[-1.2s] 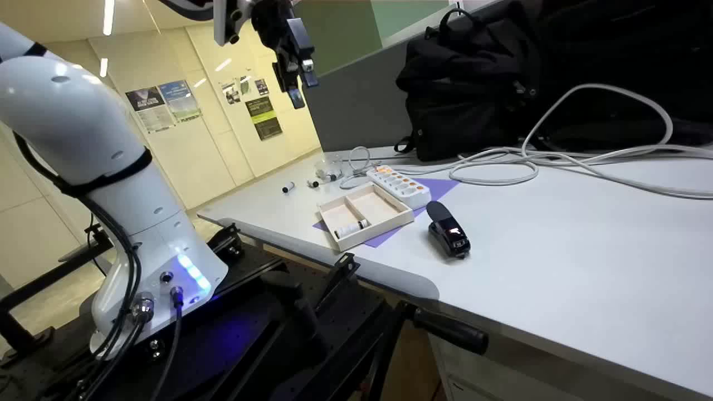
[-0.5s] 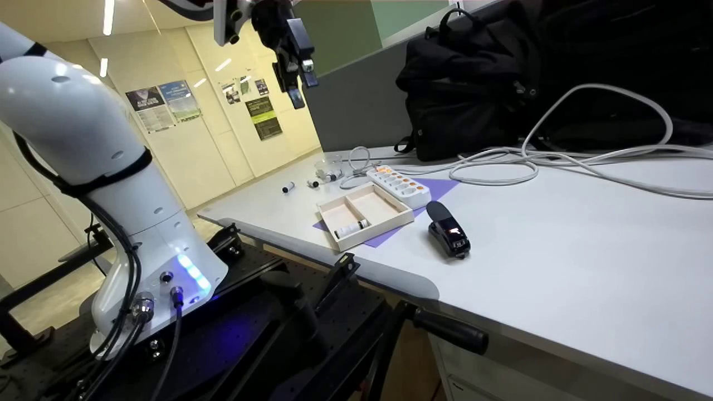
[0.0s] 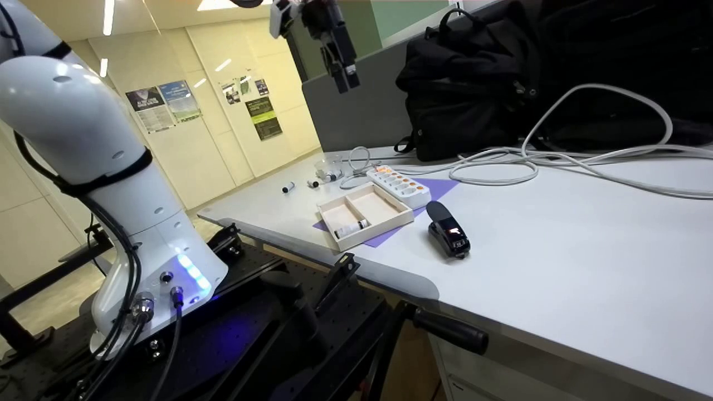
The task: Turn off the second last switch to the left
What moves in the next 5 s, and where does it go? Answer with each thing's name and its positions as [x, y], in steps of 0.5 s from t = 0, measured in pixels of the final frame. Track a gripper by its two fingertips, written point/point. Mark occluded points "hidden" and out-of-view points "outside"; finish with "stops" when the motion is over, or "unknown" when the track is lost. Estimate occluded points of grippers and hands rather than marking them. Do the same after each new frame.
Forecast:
robot gripper: [343, 91]/[354, 86] [360, 95]/[374, 90] [378, 99]/[394, 95] [383, 121]/[395, 119] [387, 146]/[393, 145] [390, 162]/[394, 162] [391, 166]/[395, 165] stops

